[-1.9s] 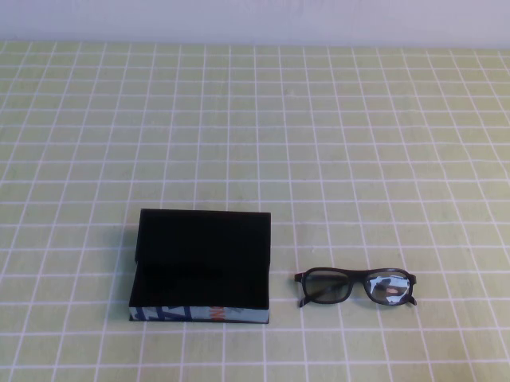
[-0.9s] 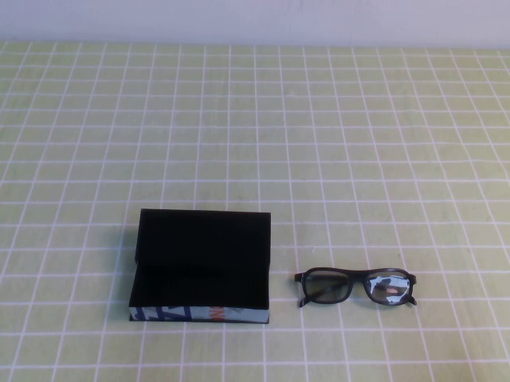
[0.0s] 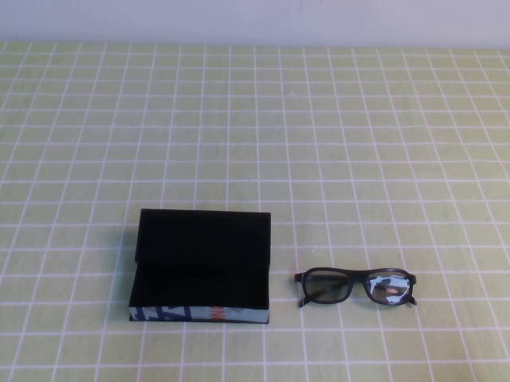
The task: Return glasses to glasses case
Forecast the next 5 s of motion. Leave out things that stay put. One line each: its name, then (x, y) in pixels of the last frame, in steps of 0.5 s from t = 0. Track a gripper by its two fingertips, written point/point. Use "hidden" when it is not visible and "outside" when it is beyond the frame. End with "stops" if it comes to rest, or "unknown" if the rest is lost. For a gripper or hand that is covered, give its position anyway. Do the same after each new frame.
robot's right gripper: outside outside outside outside (465, 294)/(465, 294) (357, 276)/(357, 276) (362, 283)/(358, 254) (359, 290)/(354, 260) (357, 297)/(352, 267) (357, 293)/(353, 271) (362, 297)/(360, 287)

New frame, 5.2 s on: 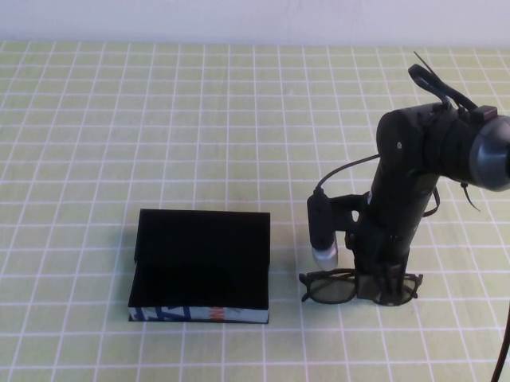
black-framed glasses: (361, 286) (294, 271) (235, 279) (210, 288) (204, 288) stops
robot's right gripper: (364, 297)/(363, 292) (323, 284)/(323, 278) (215, 278)/(215, 272) (204, 287)/(204, 281) (205, 292)/(205, 286) (205, 294)/(205, 289) (202, 297)/(202, 291) (204, 302)/(204, 297) (208, 306)/(210, 284) (205, 270)/(209, 245) (237, 213)/(237, 213)

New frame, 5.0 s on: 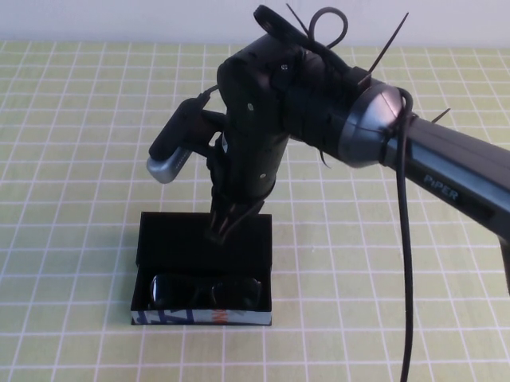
black glasses case: (203, 269) (203, 269) (203, 269) (203, 269) (203, 269) (204, 267) (204, 267) (203, 274) (201, 283) (200, 290) (200, 290)
robot's left gripper: outside outside outside (104, 333)/(104, 333) (192, 336)/(192, 336) (200, 330)/(200, 330) (200, 330)/(200, 330) (199, 330)/(199, 330) (188, 318)/(188, 318) (144, 292)/(144, 292) (34, 239)/(34, 239)
robot's right gripper: (237, 213)/(237, 213) (240, 211)/(240, 211) (257, 184)/(257, 184) (258, 175)/(258, 175) (248, 175)/(248, 175) (236, 186)/(236, 186) (230, 205)/(230, 205) (215, 221)/(215, 221) (214, 261)/(214, 261) (228, 296)/(228, 296) (229, 279)/(229, 279)

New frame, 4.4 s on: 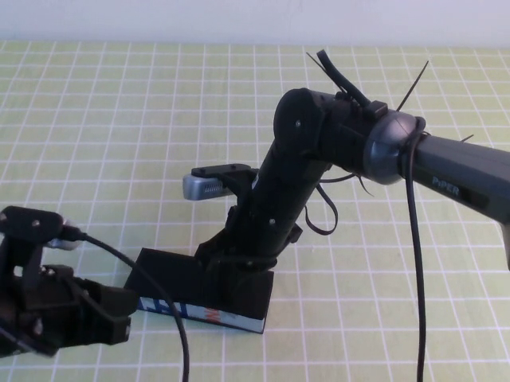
robot's left gripper: (153, 302)/(153, 302) (69, 244)/(69, 244) outside outside outside outside outside outside outside outside outside
robot's right gripper: (225, 291)/(225, 291) (229, 293)/(229, 293) (293, 235)/(293, 235) (433, 305)/(433, 305) (476, 334)/(476, 334) outside outside outside stops

